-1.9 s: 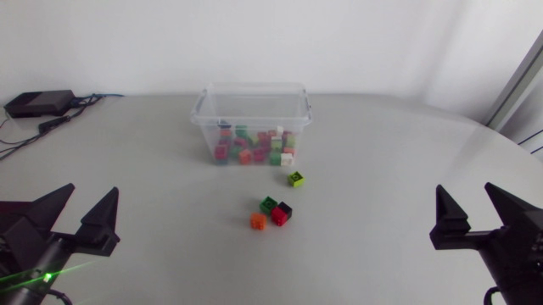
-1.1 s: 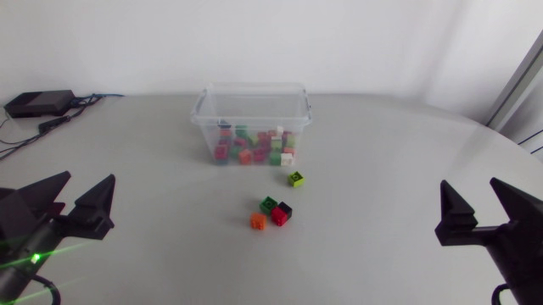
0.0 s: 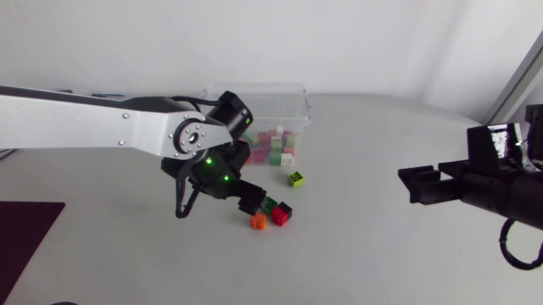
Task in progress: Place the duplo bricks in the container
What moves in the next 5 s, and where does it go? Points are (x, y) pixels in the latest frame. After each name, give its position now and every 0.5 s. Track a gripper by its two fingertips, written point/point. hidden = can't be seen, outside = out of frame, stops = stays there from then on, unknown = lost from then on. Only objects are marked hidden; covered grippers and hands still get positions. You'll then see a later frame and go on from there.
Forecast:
orange duplo brick: (258, 221) (258, 221) (252, 208) (247, 196) (241, 183) (230, 128) (233, 103) (236, 129) (236, 157) stops
red and black duplo stack: (282, 213) (282, 213) (282, 213) (282, 213) (282, 213) hidden hidden hidden (313, 147) (306, 95) (282, 103)
robot's left gripper: (224, 201)/(254, 215) (242, 214)/(270, 230) (246, 222)/(266, 233) (254, 222)/(265, 228) (238, 185)/(250, 189) (227, 122)/(239, 124) (229, 98)/(240, 99) (227, 102)/(243, 103) (213, 103)/(243, 111) (229, 172)/(249, 195) (234, 189)/(252, 213)
robot's right gripper: (393, 177)/(435, 172) (357, 181)/(394, 172) (342, 193)/(378, 180) (332, 197)/(366, 182) (298, 218)/(325, 198) (280, 223)/(304, 202) (274, 230)/(296, 206) (286, 220)/(297, 209) (313, 159)/(327, 151) (299, 102)/(315, 96) (274, 105)/(289, 99)

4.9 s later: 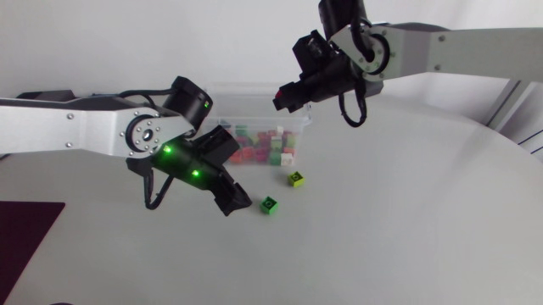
red and black duplo stack: (286, 95) (266, 137) (262, 146) hidden hidden (260, 150) stops
green duplo brick: (269, 205) (269, 205) (269, 205) hidden (268, 207) (254, 184) (232, 141) (221, 95) (222, 91) (232, 120) (243, 158)
robot's left gripper: (232, 186)/(251, 210) (246, 200)/(263, 224) (256, 204)/(274, 226) (261, 200)/(276, 216) (266, 206)/(272, 213) (248, 184)/(256, 191) (230, 142)/(239, 148) (215, 95)/(225, 98) (217, 93)/(226, 95) (205, 87)/(230, 91) (164, 90)/(197, 96)
robot's right gripper: (280, 106)/(295, 99) (270, 104)/(295, 94) (315, 111)/(347, 102) (317, 153)/(347, 141) (311, 163)/(341, 149) (289, 192)/(314, 177) (282, 190)/(304, 177) (291, 185)/(299, 180) (302, 174)/(312, 168) (302, 136)/(313, 130) (275, 83)/(287, 78)

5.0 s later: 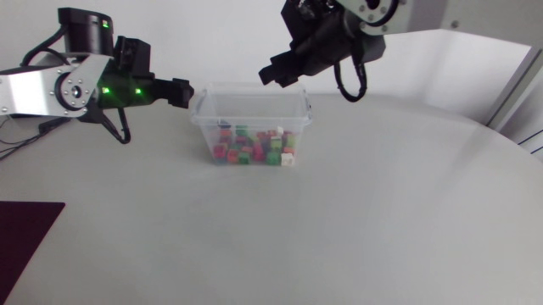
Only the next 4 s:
robot's left gripper: (164, 90)/(197, 96) (145, 96)/(181, 104) (121, 94)/(161, 104) (80, 88)/(128, 99) (36, 98)/(92, 110) (2, 115)/(64, 126) outside/(51, 141) (37, 166)/(92, 172) (70, 189)/(117, 192)
robot's right gripper: (275, 83)/(287, 78) (260, 84)/(271, 80) (253, 85)/(282, 73) (338, 48)/(382, 34) (402, 60)/(459, 44) (454, 101)/(519, 87) (482, 137)/outside (445, 171)/(503, 165) (423, 191)/(471, 190)

